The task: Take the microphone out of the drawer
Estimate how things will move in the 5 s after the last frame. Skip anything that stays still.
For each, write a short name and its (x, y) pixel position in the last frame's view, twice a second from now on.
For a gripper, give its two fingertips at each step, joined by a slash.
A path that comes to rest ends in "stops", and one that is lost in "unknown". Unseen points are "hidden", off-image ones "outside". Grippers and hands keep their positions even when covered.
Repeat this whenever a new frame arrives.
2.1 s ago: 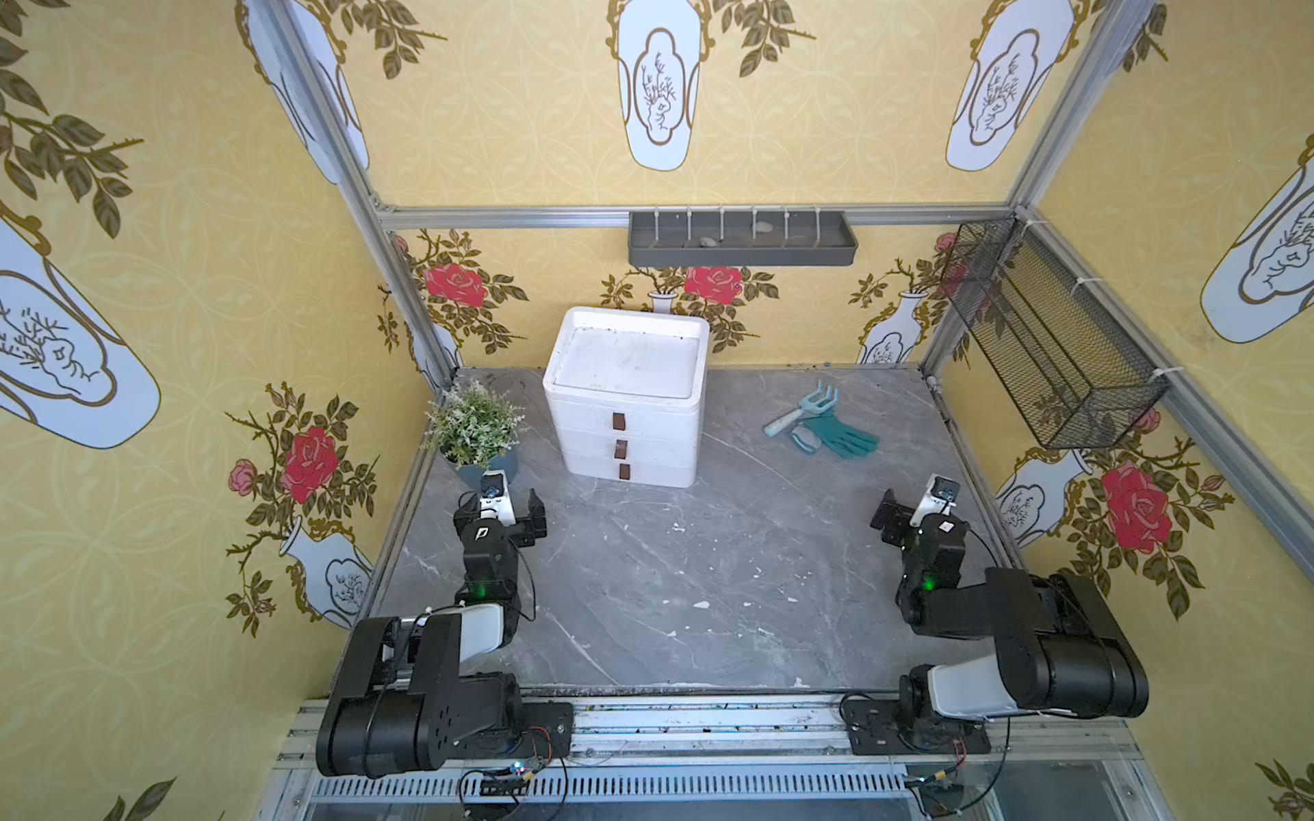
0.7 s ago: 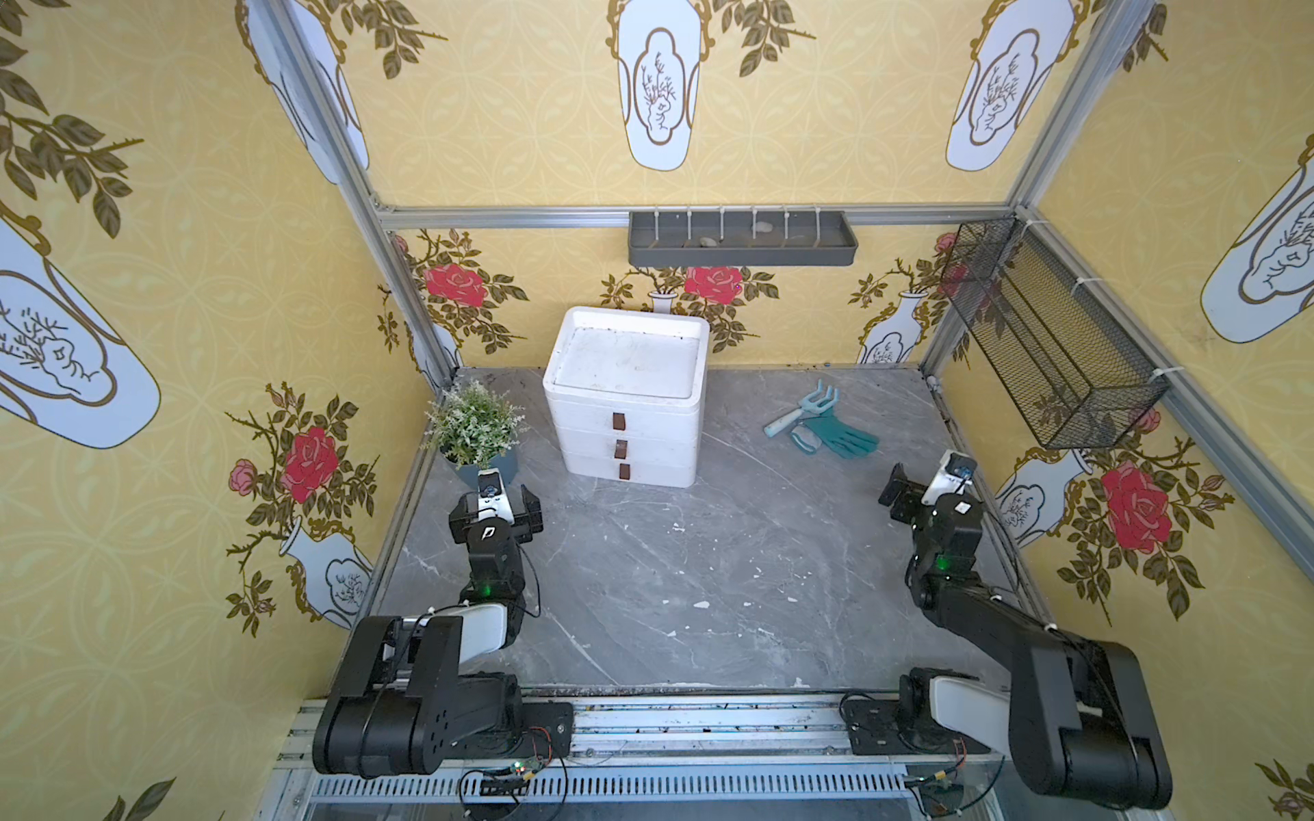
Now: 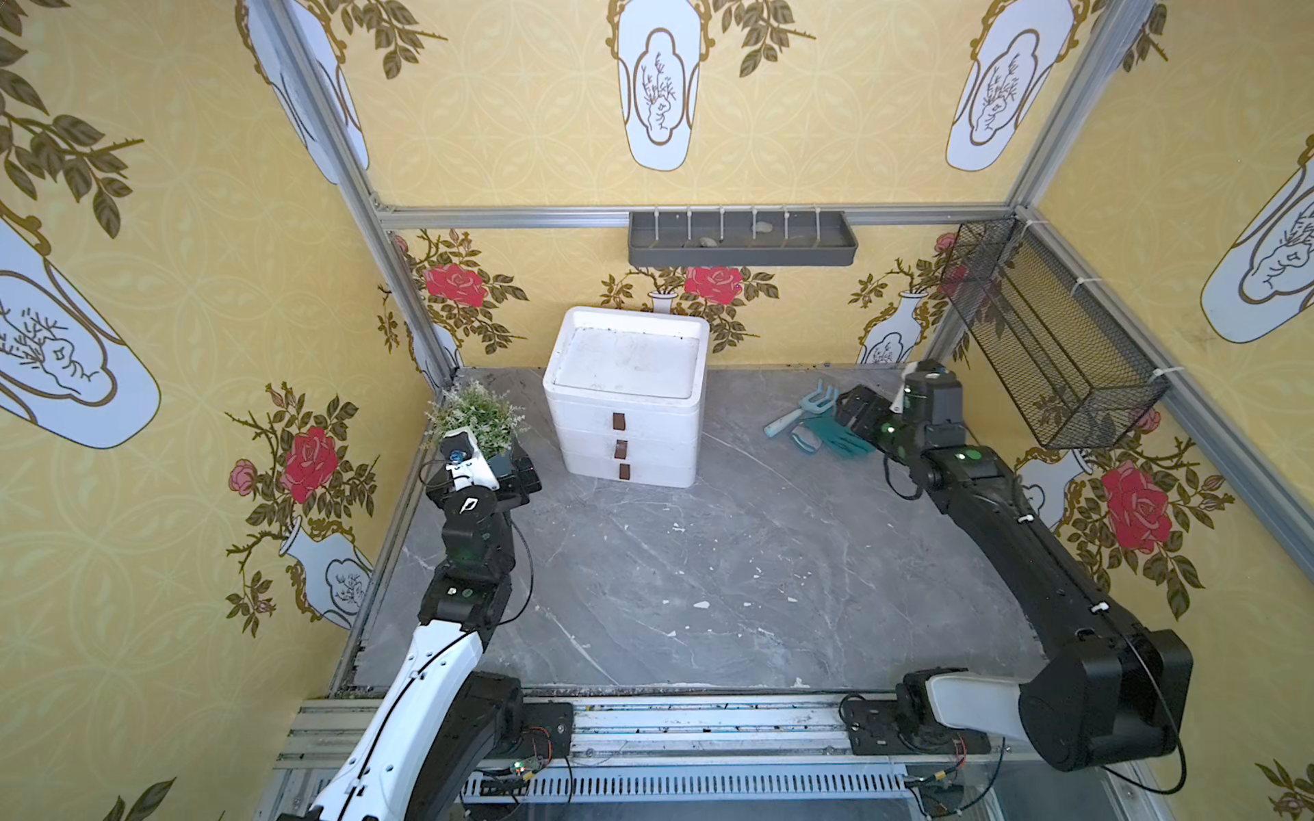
white plastic drawer cabinet: (626, 396) (626, 396) (626, 396) (631, 401) (637, 405) (655, 430) (662, 479) (673, 488) (673, 488) (669, 484) (667, 475)
white drawer with brown pull tab: (626, 382) (626, 382) (626, 382) (631, 387) (637, 392) (655, 418) (664, 467) (673, 476) (673, 476) (671, 472) (669, 463)
robot's left gripper: (451, 458)/(514, 440) (485, 463)/(543, 450) (483, 466)/(538, 452) (484, 466)/(540, 452) (487, 466)/(541, 452) (491, 467)/(544, 453) (520, 445)/(565, 431) (531, 433)/(574, 419) (551, 414)/(553, 413) (560, 439)/(562, 438) (572, 461)/(574, 460)
robot's right gripper: (840, 398)/(882, 425) (721, 356)/(765, 372) (689, 344)/(722, 354) (687, 352)/(711, 360) (700, 355)/(710, 357) (720, 381)/(730, 381) (716, 409)/(724, 406) (723, 405)/(758, 394) (792, 453)/(794, 453) (748, 497)/(748, 498) (744, 472)/(744, 473)

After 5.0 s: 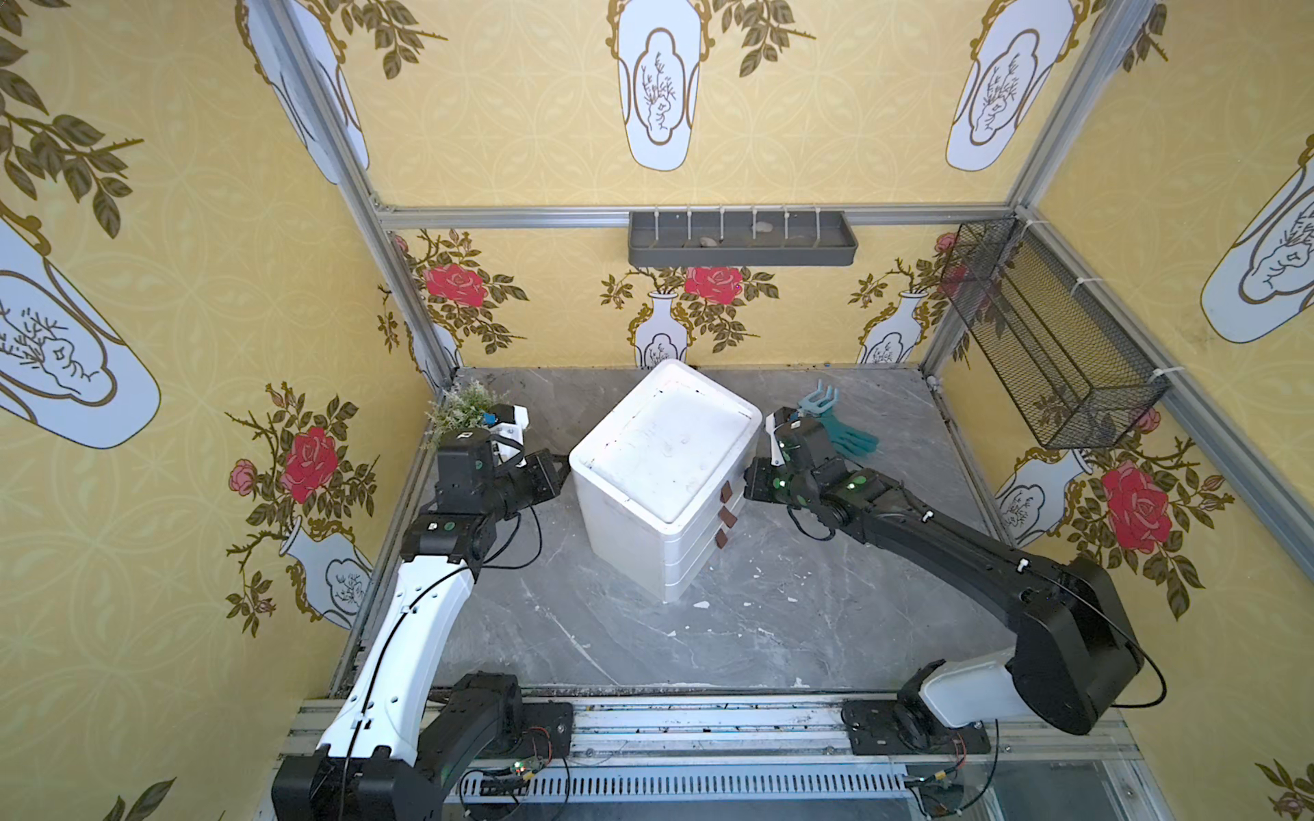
white drawer with brown pull tab: (669, 464) (669, 458) (669, 458) (669, 458) (669, 458) (669, 458) (669, 458) (668, 458) (676, 459) (710, 467) (733, 472)
robot's left gripper: (570, 460)/(572, 459) (577, 467)/(580, 466) (542, 415)/(582, 409) (567, 419)/(608, 420) (584, 423)/(619, 429) (594, 433)/(613, 436) stops
robot's right gripper: (744, 475)/(744, 475) (746, 448)/(747, 448) (790, 457)/(813, 473) (782, 481)/(795, 499) (777, 472)/(785, 489) (744, 476)/(748, 487) (736, 465)/(736, 473) (733, 467)/(733, 470) (749, 469)/(749, 469) (782, 474)/(782, 474) (811, 481)/(811, 481)

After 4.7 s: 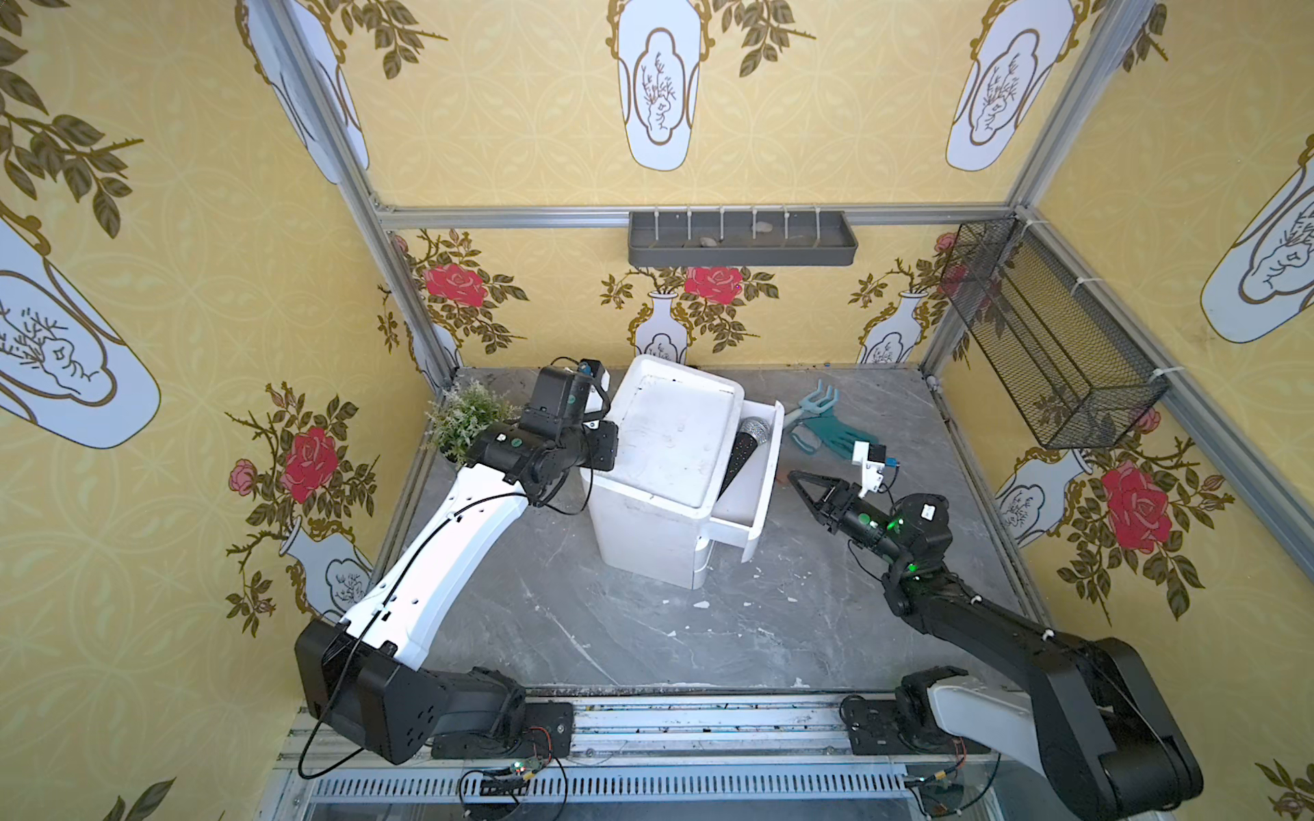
white drawer with brown pull tab: (721, 470) (741, 473) stops
black microphone with silver head: (733, 464) (754, 470) (758, 472) (756, 472) (756, 472) (756, 472) (755, 472) (753, 472) (753, 472) (756, 472) (761, 462)
robot's left gripper: (598, 435)/(608, 436) (597, 435)/(608, 437) (596, 436)/(606, 438) (579, 431)/(611, 433) (560, 428)/(619, 429) (550, 442)/(610, 446) (558, 439)/(616, 448) stops
robot's right gripper: (791, 474)/(791, 474) (819, 482)/(819, 482) (826, 484)/(826, 485) (838, 464)/(845, 482) (795, 423)/(812, 441) (742, 428)/(768, 442) (747, 463)/(773, 479) (746, 470)/(769, 485) (746, 473)/(763, 483) (749, 464)/(767, 475) (759, 446)/(777, 456)

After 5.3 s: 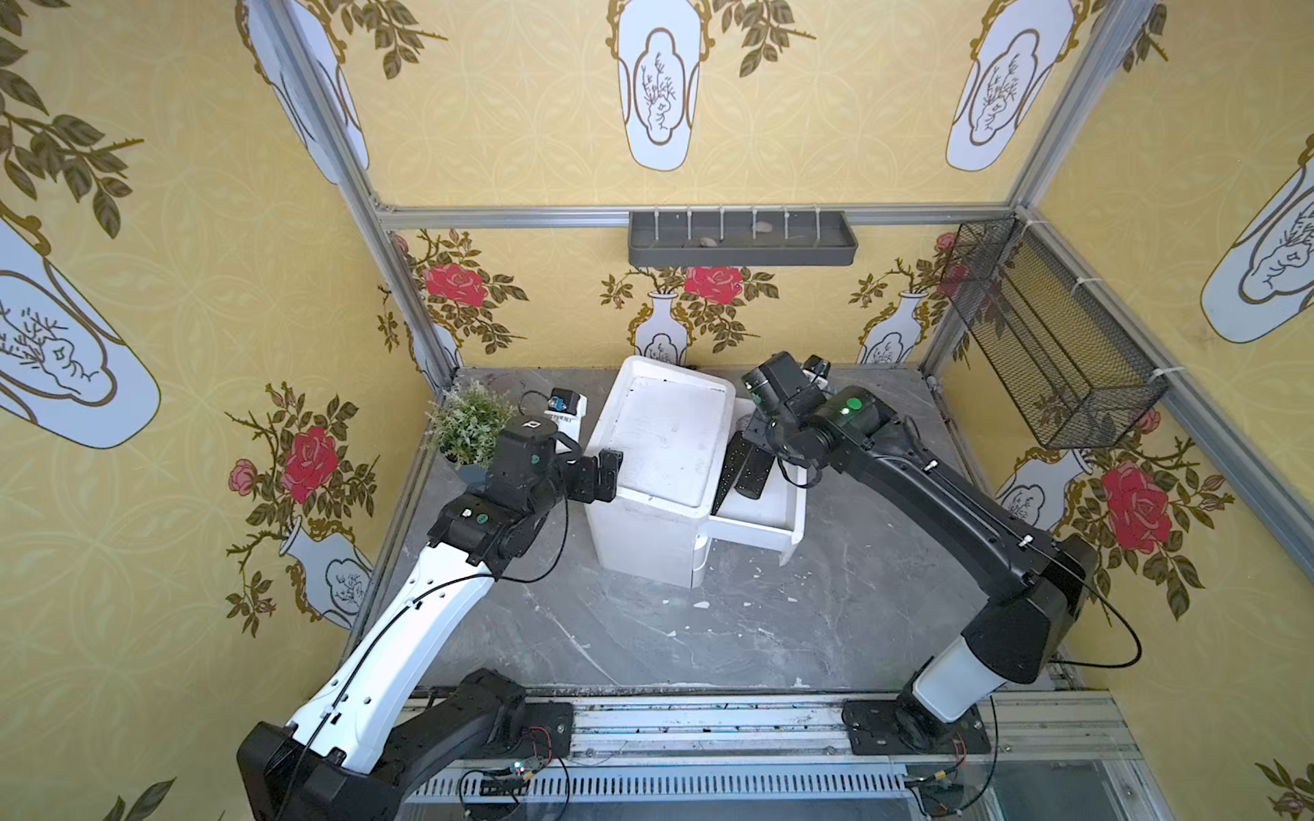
black microphone with silver head: (766, 452) (823, 415) (828, 446) (824, 480) (820, 510) stops
robot's left gripper: (561, 443)/(618, 455) (551, 428)/(611, 437) (572, 432)/(629, 433) (615, 439)/(672, 445) (618, 445)/(677, 452) (611, 447)/(671, 454) (605, 451)/(665, 459) (591, 448)/(652, 459) (553, 444)/(615, 450) (570, 434)/(614, 439) (580, 437)/(607, 440)
robot's right gripper: (762, 425)/(781, 435) (821, 384)/(839, 396) (898, 431)/(915, 444) (850, 492)/(864, 501) (803, 507)/(820, 511) (799, 514)/(816, 517) (802, 508)/(829, 515) (835, 470)/(860, 485) (809, 418)/(833, 437) (742, 426)/(766, 445) (731, 431)/(755, 450)

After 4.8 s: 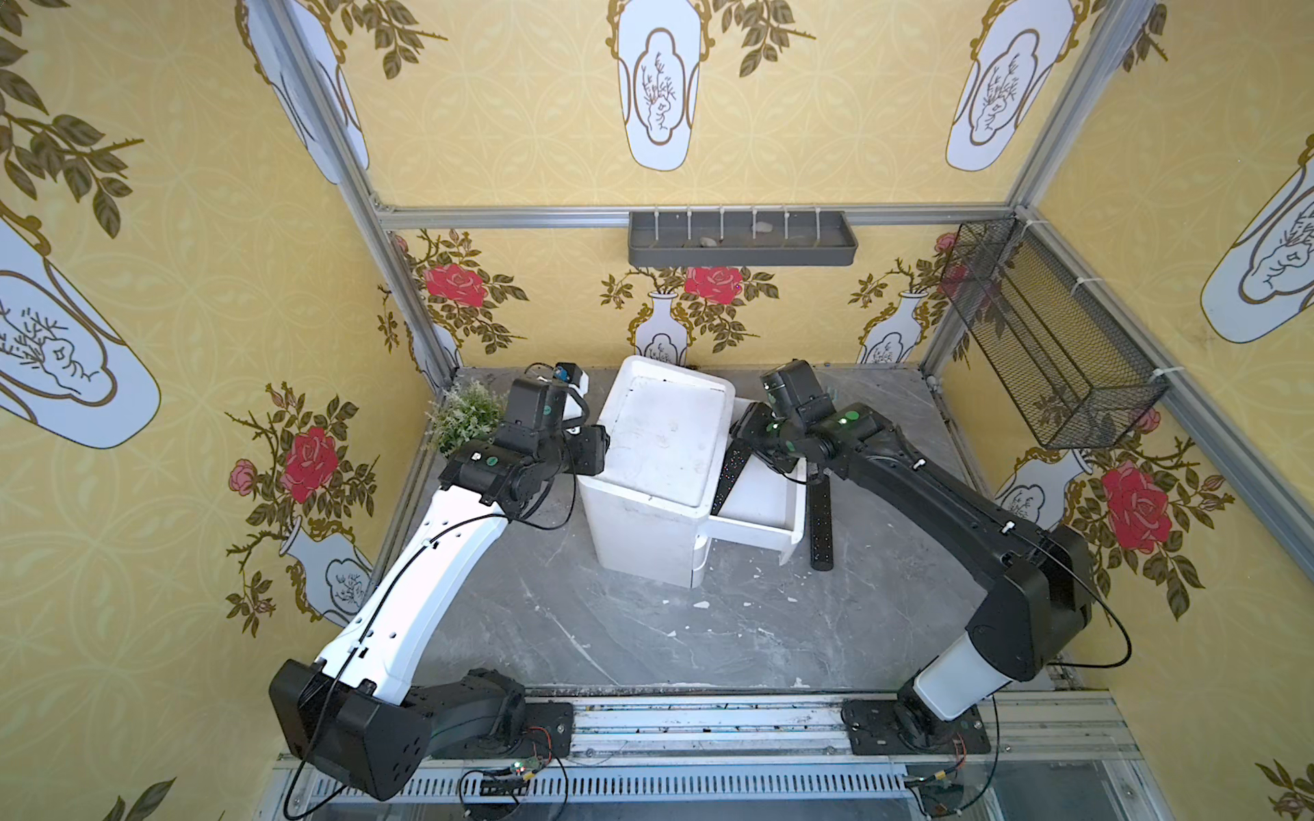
black microphone with silver head: (733, 464) (733, 464) (732, 466) (733, 468) (744, 465) (789, 468) (856, 474) (881, 508) (863, 530) (857, 528) (852, 524)
robot's right gripper: (731, 430)/(756, 448) (731, 435)/(755, 454) (730, 441)/(751, 457) (734, 440)/(748, 451) (745, 422)/(761, 433) (792, 387)/(810, 397) (884, 380)/(903, 392) (891, 457)/(909, 469) (857, 493)/(874, 501) (846, 493)/(862, 498) (838, 491)/(854, 496)

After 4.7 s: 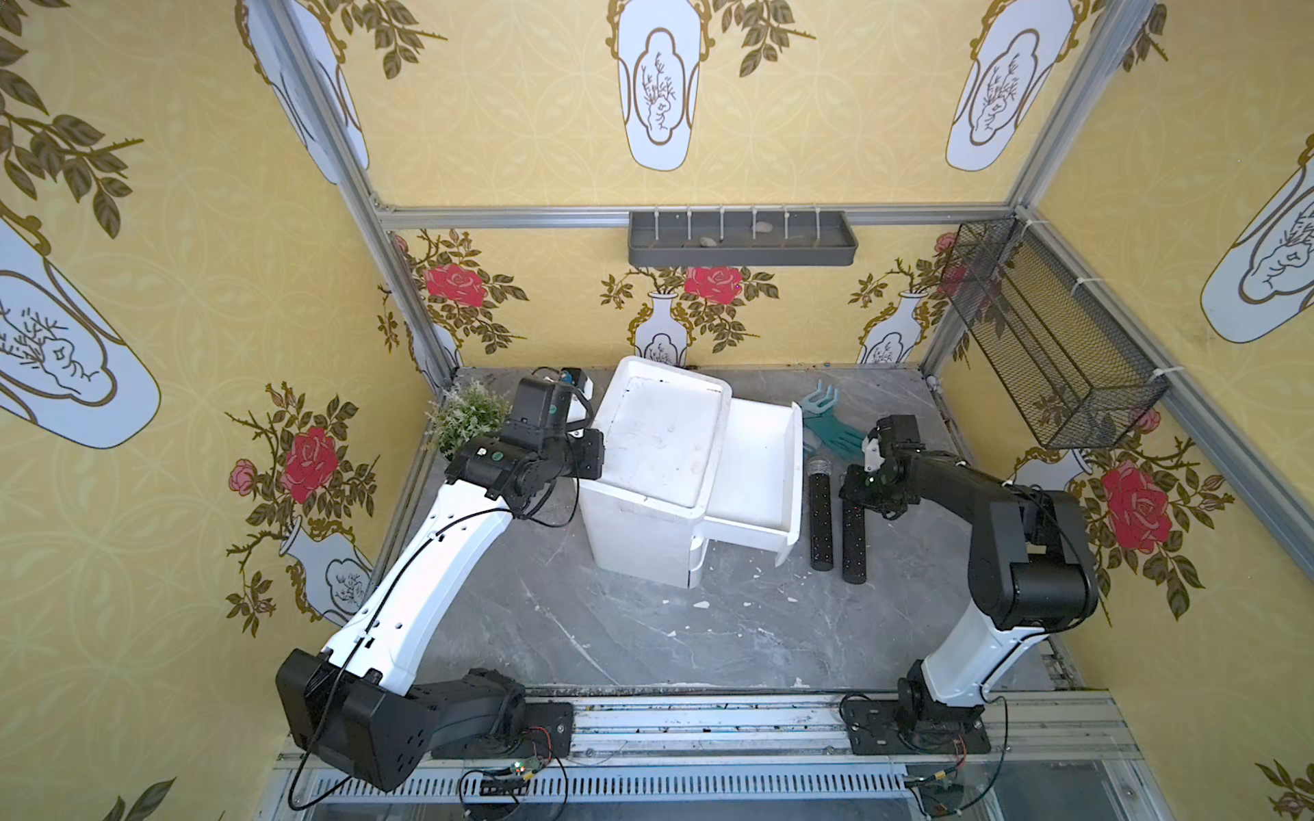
white drawer with brown pull tab: (741, 476) (741, 476) (741, 476) (741, 476) (741, 476) (728, 473) (693, 464) (661, 456) stops
robot's right gripper: (842, 494)/(859, 499) (836, 487)/(853, 492) (841, 470)/(869, 479) (862, 462)/(867, 464) (835, 466)/(835, 466) (792, 468)/(792, 468) (753, 459)/(753, 459) (719, 455)/(719, 455) (758, 457)/(766, 464) (771, 480)/(779, 490) (750, 488)/(755, 498)

